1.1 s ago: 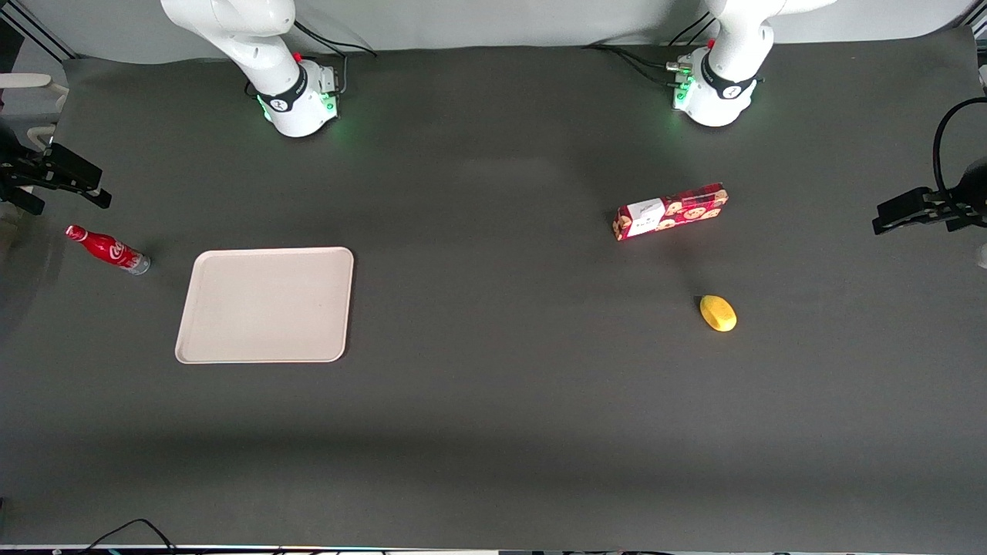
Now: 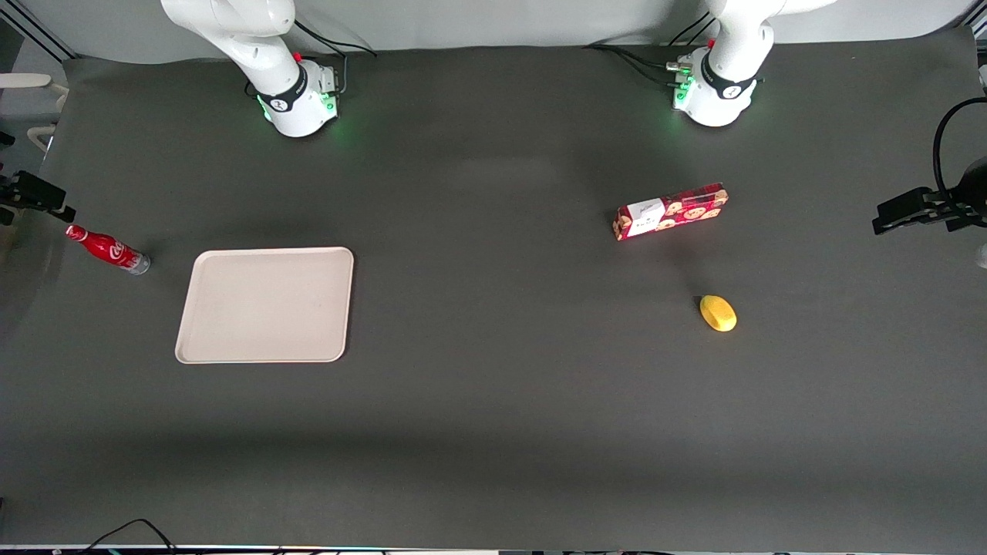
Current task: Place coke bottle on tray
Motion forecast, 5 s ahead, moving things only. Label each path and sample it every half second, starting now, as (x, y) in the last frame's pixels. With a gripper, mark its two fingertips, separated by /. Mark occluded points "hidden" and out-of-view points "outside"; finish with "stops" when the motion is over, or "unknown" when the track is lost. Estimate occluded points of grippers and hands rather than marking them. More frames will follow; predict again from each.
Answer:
red coke bottle: (108, 250) (108, 250) (108, 250) (108, 250) (108, 250) (108, 250) (108, 252) (109, 253) (75, 253) (33, 256) (72, 294)
gripper: (16, 221)/(72, 218) (38, 240)/(86, 235) (58, 238)/(103, 232) (53, 237)/(98, 230) (57, 237)/(102, 230) (60, 238)/(101, 232) (78, 240)/(93, 238) (82, 239)/(97, 237) (43, 238)/(59, 235) outside (35, 278)/(57, 277)

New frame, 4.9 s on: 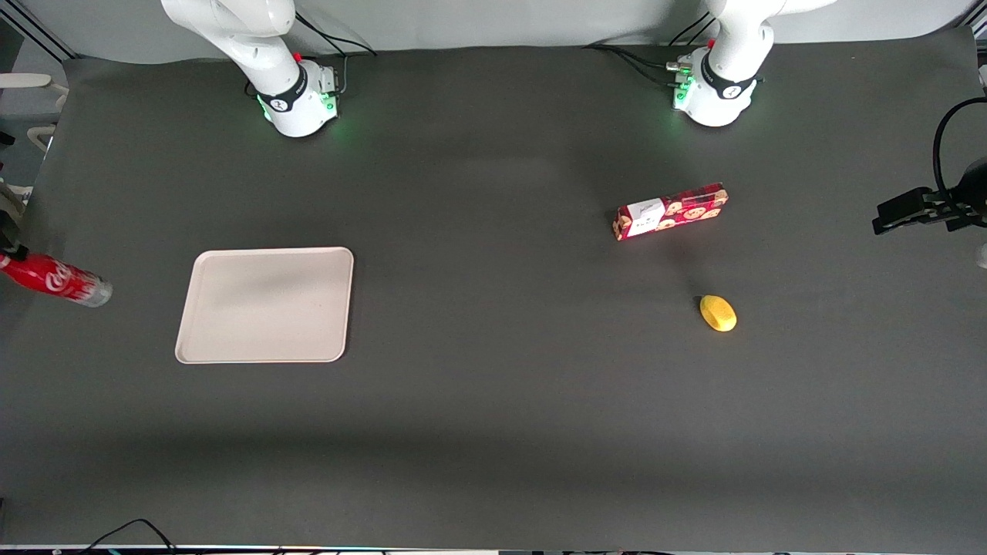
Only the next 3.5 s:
red coke bottle: (51, 277) (130, 340) (175, 329) (189, 320) stops
gripper: (3, 259)/(26, 257) (97, 330)/(116, 328) (153, 322)/(170, 320) (161, 309)/(177, 307) (147, 308)/(180, 304) (99, 310)/(151, 303) (57, 266)/(115, 261) (42, 210)/(105, 203)

